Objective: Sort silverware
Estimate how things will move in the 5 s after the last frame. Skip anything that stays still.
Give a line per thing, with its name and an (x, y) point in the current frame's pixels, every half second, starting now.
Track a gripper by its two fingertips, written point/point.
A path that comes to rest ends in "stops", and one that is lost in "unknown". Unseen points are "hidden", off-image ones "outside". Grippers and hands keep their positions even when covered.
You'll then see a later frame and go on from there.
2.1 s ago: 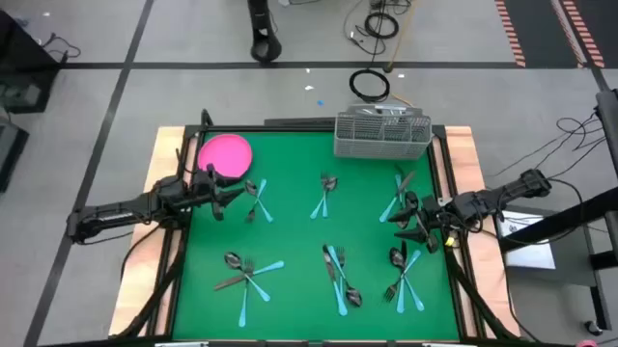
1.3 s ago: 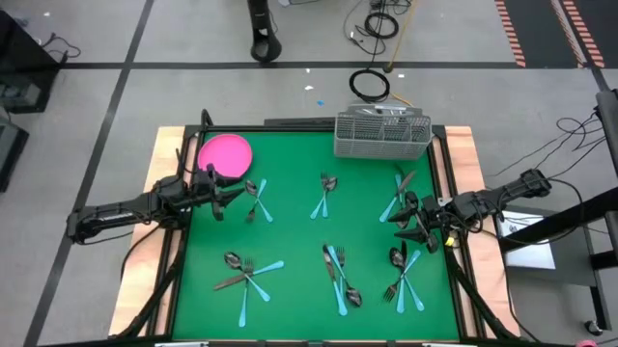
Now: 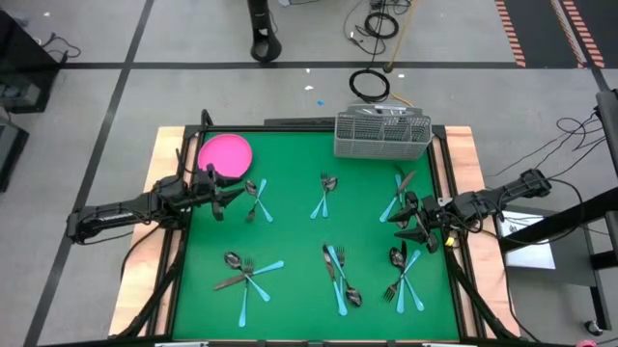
robot's left gripper: (243, 182)/(245, 190) (243, 182)/(245, 190) (243, 181)/(245, 190) (243, 181)/(245, 190) (243, 182)/(245, 190) (243, 182)/(245, 190) (243, 181)/(245, 190) (238, 176)/(238, 186) (261, 177)/(261, 188) (270, 183)/(272, 195) (280, 188)/(281, 199)
robot's right gripper: (394, 234)/(389, 222) (394, 234)/(389, 222) (394, 234)/(389, 222) (394, 234)/(389, 222) (393, 228)/(388, 216) (393, 217)/(389, 209) (397, 211)/(391, 202) (401, 194)/(398, 180) (386, 193)/(387, 177) (372, 236)/(378, 224) (387, 262)/(396, 251)

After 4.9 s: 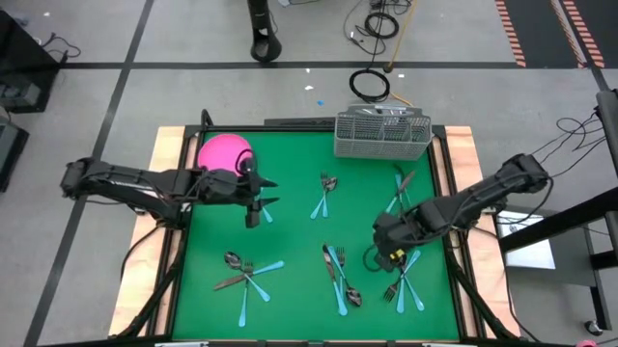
blue-handled knife: (398, 197) (398, 197) (398, 197) (398, 197) (398, 197) (398, 197) (397, 197) (396, 187) (393, 163) (391, 140) (396, 119)
blue-handled fork: (405, 190) (405, 190) (405, 190) (405, 190) (405, 190) (405, 190) (405, 190) (402, 188) (396, 183) (390, 178) (386, 175)
robot's left gripper: (278, 186)/(279, 198) (280, 184)/(282, 195) (279, 166)/(281, 178) stops
robot's right gripper: (384, 258)/(392, 247) (393, 269)/(404, 260) (389, 231)/(402, 223) (393, 199)/(406, 192) (385, 200)/(398, 197) (382, 202)/(395, 200) (384, 205)/(397, 203) (388, 204)/(394, 203) (389, 200)/(389, 200) (371, 176)/(372, 176) (393, 117)/(393, 117)

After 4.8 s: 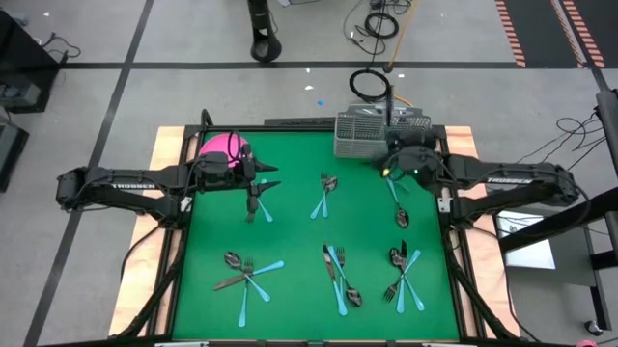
blue-handled knife: (389, 125) (408, 109) (420, 113) (423, 118) (419, 125) stops
robot's left gripper: (278, 170)/(280, 182) (278, 174)/(279, 185) (276, 181)/(277, 192) (258, 169)/(261, 179) (251, 168)/(254, 178) (254, 177)/(256, 187) (265, 185)/(266, 195) (269, 195)/(268, 205) (265, 213)/(264, 223) (248, 181)/(250, 191) (241, 177)/(244, 186)
robot's right gripper: (390, 130)/(390, 129) (405, 117)/(406, 117) (419, 116)/(419, 116) (420, 124)/(421, 124) (412, 127)/(420, 128) (387, 125)/(396, 122) (351, 213)/(353, 207) (351, 254)/(353, 248) (319, 260)/(318, 251) (279, 256)/(277, 246) (261, 268)/(259, 260)

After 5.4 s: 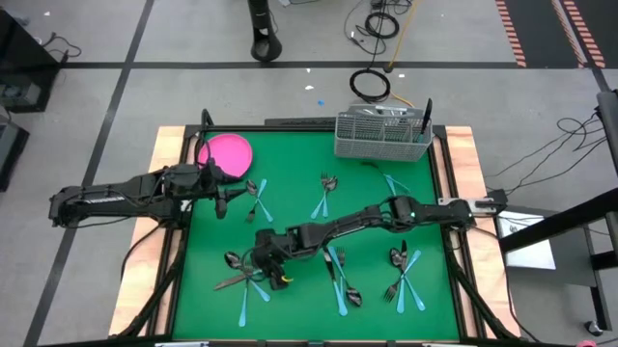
blue-handled knife: (249, 276) (249, 276) (250, 272) (252, 261) (260, 240) (271, 213) (323, 174) (385, 123) (412, 113) (419, 109) (420, 108)
robot's right gripper: (256, 273)/(254, 265) (256, 276)/(254, 267) (259, 268)/(259, 267) (260, 258)/(260, 258) (264, 232)/(263, 232) (278, 210)/(278, 210) (329, 177)/(329, 177) (392, 134)/(392, 134) (415, 121)/(415, 121) (420, 114)/(420, 114) (420, 114)/(420, 114)

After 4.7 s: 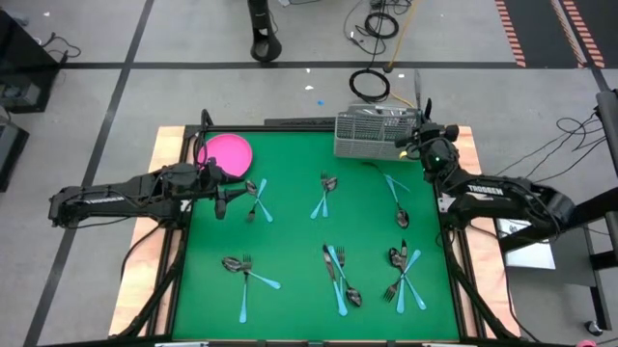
blue-handled knife: (419, 108) (420, 108) (422, 126) stops
robot's left gripper: (244, 181)/(247, 190) (244, 181)/(247, 190) (244, 181)/(247, 190) (244, 182)/(246, 192) (245, 182)/(247, 191) (261, 199)/(260, 209) (277, 212)/(277, 224) (276, 213)/(275, 225) (271, 211)/(268, 224) stops
robot's right gripper: (419, 114)/(419, 114) (419, 115)/(420, 115) (418, 117)/(422, 117) (413, 115)/(418, 114) (376, 124)/(380, 121) (335, 170)/(337, 166) (319, 245)/(321, 241) (318, 286)/(321, 283) (318, 281)/(321, 278) (326, 281)/(330, 278) (326, 280)/(331, 276)

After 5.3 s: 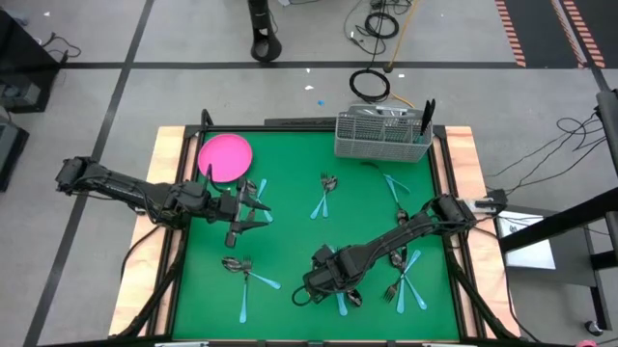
blue-handled knife: (334, 280) (334, 280) (335, 279) (330, 272) (336, 240) (372, 167) (412, 128) (425, 115) (423, 120) (417, 128) (417, 128)
robot's left gripper: (271, 211)/(268, 223) (271, 211)/(268, 223) (271, 211)/(268, 223) (271, 211)/(268, 223) (270, 212)/(268, 224) (259, 199)/(259, 211) (256, 186)/(258, 197) (256, 177)/(259, 188) (257, 178)/(259, 189) (257, 177)/(259, 188) (260, 185)/(260, 196)
robot's right gripper: (325, 285)/(334, 278) (326, 284)/(335, 278) (332, 284)/(340, 279) (336, 281)/(337, 280) (326, 250)/(326, 250) (374, 164)/(374, 164) (416, 130)/(416, 130) (424, 111)/(424, 111) (418, 121)/(419, 121) (411, 121)/(419, 121) (374, 123)/(380, 119)

